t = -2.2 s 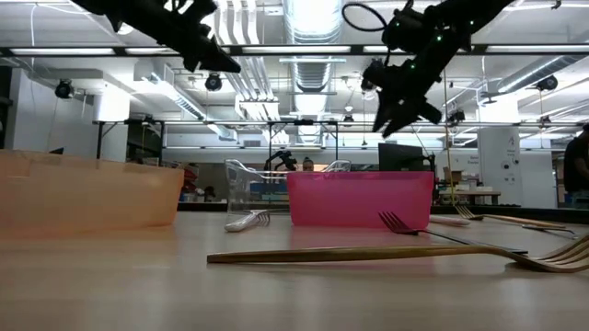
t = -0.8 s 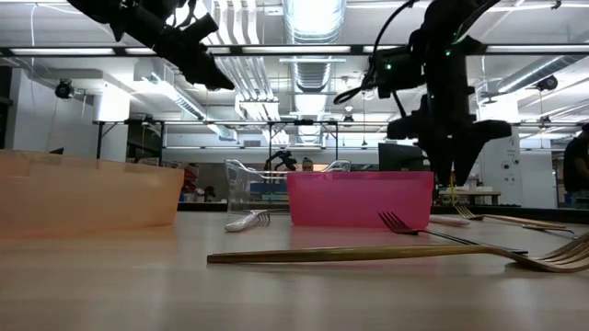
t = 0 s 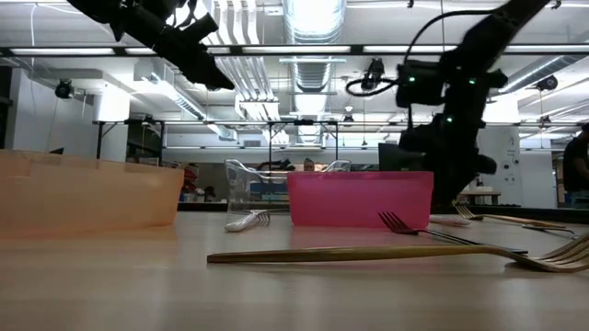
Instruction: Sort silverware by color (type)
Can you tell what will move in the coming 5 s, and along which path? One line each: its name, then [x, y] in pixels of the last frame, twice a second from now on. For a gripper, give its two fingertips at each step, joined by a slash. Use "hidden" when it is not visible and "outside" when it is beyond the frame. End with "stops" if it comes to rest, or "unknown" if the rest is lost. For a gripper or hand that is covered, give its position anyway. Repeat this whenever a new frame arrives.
white plastic knife: [449, 221] [449, 221] [449, 221] [452, 221] [456, 222] [459, 221] [461, 218] [463, 215] [465, 212] [467, 216] [467, 217]
robot's right gripper: [431, 206]/[439, 207] [438, 205]/[442, 207] [437, 206]/[443, 207] [436, 211]/[445, 213] [437, 228]/[445, 226] [442, 229]/[446, 228] [439, 222]/[441, 222] [443, 205]/[446, 205] [446, 185]/[446, 185] [441, 187]/[441, 187] [437, 188]/[439, 187]

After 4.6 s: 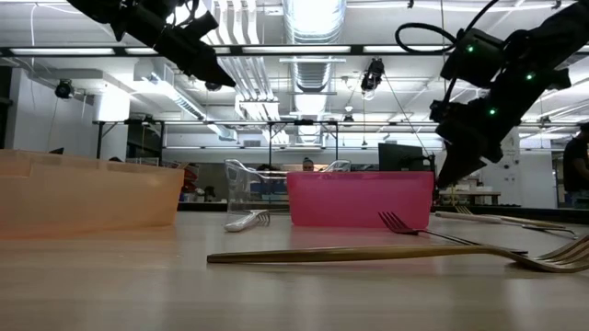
white plastic knife: [467, 217] [467, 217] [467, 217] [467, 217] [467, 217] [443, 160] [407, 76] [374, 29] [343, 25] [328, 27] [326, 22]
robot's left gripper: [233, 84]/[234, 85] [233, 84]/[234, 85] [233, 84]/[234, 85] [233, 84]/[234, 85] [233, 84]/[234, 85] [235, 83]/[236, 83] [249, 56]/[249, 55] outside outside outside outside
robot's right gripper: [438, 186]/[438, 186] [437, 185]/[442, 183] [445, 197]/[448, 194] [443, 218]/[447, 213] [446, 231]/[447, 230] [434, 187]/[436, 187] [388, 64]/[388, 66] [359, 17]/[357, 20] [327, 4]/[324, 8] [314, 7]/[311, 11] [313, 4]/[310, 8]

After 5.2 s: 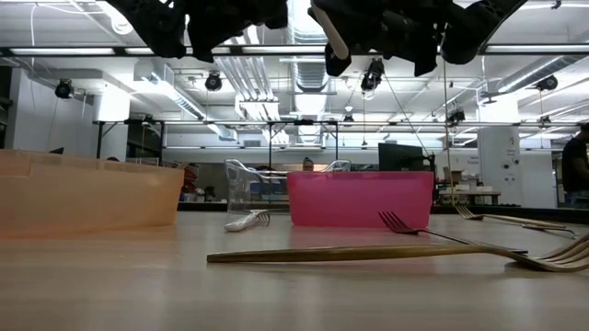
white plastic knife: [326, 22] [314, 30] [300, 87] [299, 86] [303, 78] [307, 80] [315, 84] [342, 101] [369, 117] [384, 138] [387, 156]
robot's left gripper: outside outside [294, 54]/[294, 54] [291, 54]/[291, 54] [293, 44]/[293, 44] [294, 45]/[294, 45] [294, 47]/[294, 47] [286, 55]/[290, 53] [268, 43]/[276, 42] [250, 38]/[258, 39] [236, 35]/[245, 36]
robot's right gripper: [312, 5]/[310, 9] [314, 19]/[307, 35] [315, 76]/[320, 83] [312, 69]/[321, 73] [303, 77]/[312, 81] [291, 84]/[301, 84] [297, 88]/[299, 87] [321, 103]/[322, 103] [345, 124]/[345, 125] [372, 163]/[373, 165] [368, 181]/[369, 182]

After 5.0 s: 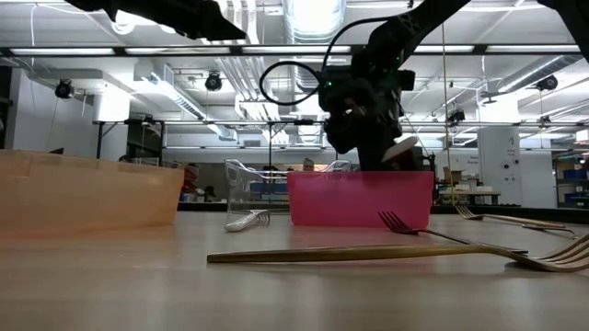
robot's left gripper: [236, 35]/[245, 36] [235, 35]/[243, 36] [235, 35]/[244, 36] [235, 35]/[243, 36] [235, 35]/[243, 36] [235, 35]/[243, 36] [235, 35]/[243, 36] [235, 37]/[244, 37] [233, 51]/[242, 48] [232, 57]/[240, 54] [232, 58]/[240, 54]
robot's right gripper: [368, 181]/[369, 182] [358, 180]/[360, 182] [359, 181]/[361, 183] [363, 181]/[365, 184] [361, 181]/[363, 183] [358, 179]/[363, 184] [352, 176]/[365, 188] [353, 148]/[366, 165] [361, 118]/[370, 132] [419, 138]/[427, 140] [467, 173]/[476, 171]

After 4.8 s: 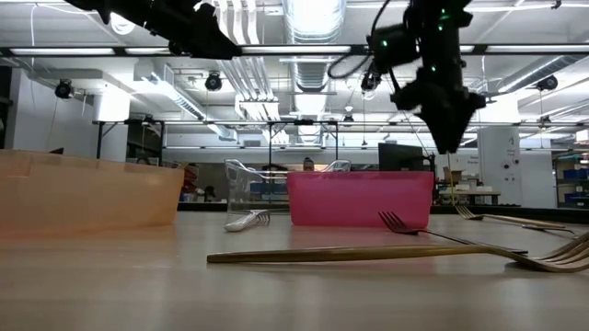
gold fork: [508, 218] [508, 218] [505, 218] [502, 218] [495, 212] [446, 165] [378, 101] [329, 68] [311, 67] [306, 62] [306, 62]
robot's left gripper: [232, 58]/[240, 55] [232, 58]/[240, 54] [232, 57]/[240, 54] [232, 57]/[240, 54] [232, 57]/[240, 54] [236, 57]/[244, 53] [250, 62]/[257, 55] [281, 64]/[287, 55] [300, 77]/[307, 67] [303, 80]/[311, 72] [306, 78]/[306, 77]
robot's right gripper: [445, 153]/[453, 152] [485, 200]/[496, 198] [483, 209]/[495, 207] [482, 222]/[492, 220] [482, 221]/[483, 221] [443, 167]/[444, 167] [368, 89]/[368, 89] [324, 57]/[324, 58] [308, 58]/[309, 58] [307, 50]/[307, 50] [307, 52]/[308, 53]

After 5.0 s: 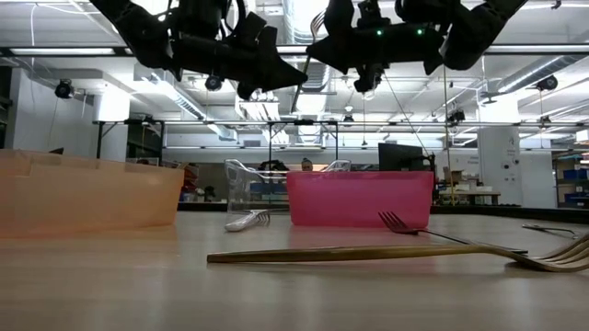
gold fork: [306, 62] [307, 61] [308, 61] [297, 60] [279, 58] [252, 58] [187, 68] [117, 83] [113, 74] [108, 64] [133, 48]
robot's left gripper: [306, 78]/[306, 77] [306, 78]/[306, 78] [308, 73]/[308, 73] [294, 74]/[294, 74] [272, 78]/[272, 78] [246, 70]/[246, 70] [169, 64]/[169, 63] [76, 69]/[76, 69] [62, 84]/[62, 84] [54, 82]/[54, 82] [120, 30]/[120, 29]
robot's right gripper: [307, 52]/[308, 53] [306, 55]/[306, 56] [302, 58]/[306, 65] [305, 56]/[310, 63] [320, 70]/[324, 75] [338, 75]/[340, 76] [342, 83]/[343, 83] [341, 82]/[343, 82] [340, 80]/[342, 79] [338, 76]/[340, 76] [328, 29]/[327, 32]

